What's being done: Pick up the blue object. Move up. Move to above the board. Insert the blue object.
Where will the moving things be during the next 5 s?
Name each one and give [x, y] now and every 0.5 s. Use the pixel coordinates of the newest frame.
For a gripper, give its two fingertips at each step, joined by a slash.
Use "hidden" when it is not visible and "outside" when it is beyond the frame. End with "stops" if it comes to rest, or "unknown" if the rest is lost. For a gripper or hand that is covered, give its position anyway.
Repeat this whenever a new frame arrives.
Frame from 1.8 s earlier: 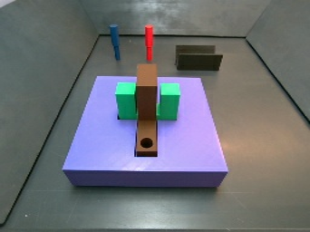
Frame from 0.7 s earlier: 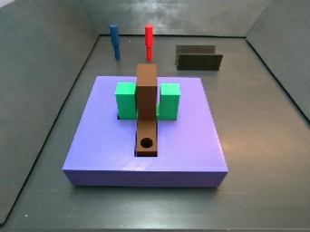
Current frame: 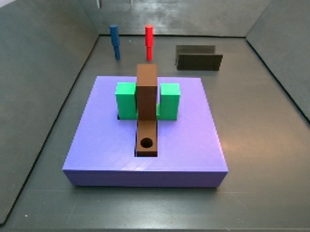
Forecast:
blue hexagonal peg: [115, 42] [115, 42] [115, 42] [115, 42] [115, 42] [115, 42] [114, 41] [113, 40] [111, 32] [110, 19] hidden
gripper: [131, 8]/[100, 7] [130, 11]/[99, 10] [129, 16]/[99, 15] [130, 27]/[100, 26] [129, 33]/[100, 31] [123, 37]/[106, 36] [121, 36]/[108, 35] [118, 35]/[105, 34] [117, 34]/[104, 33] [114, 15]/[100, 14] outside

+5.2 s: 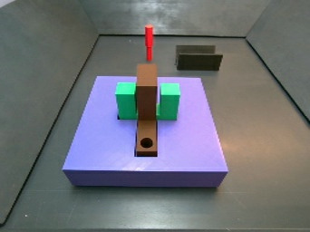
blue hexagonal peg: hidden hidden hidden hidden [147, 7] [148, 47] [144, 81] [139, 93] [139, 108] [143, 113] [143, 117]
gripper: outside outside outside outside outside [168, 39]/[127, 43] [159, 74]/[124, 76] [152, 88]/[119, 88] [153, 106]/[123, 106] [156, 108]/[126, 108] [159, 111]/[129, 111]

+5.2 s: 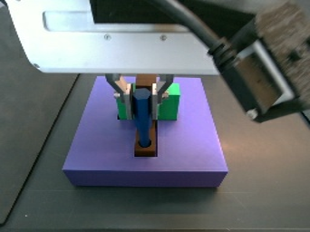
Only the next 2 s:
blue hexagonal peg: [143, 118] [143, 128] [145, 128] [145, 131] [145, 134]
gripper: [156, 113]/[128, 113] [155, 125]/[128, 124] [157, 124]/[130, 123] [157, 130]/[129, 128] [157, 133]/[131, 131]

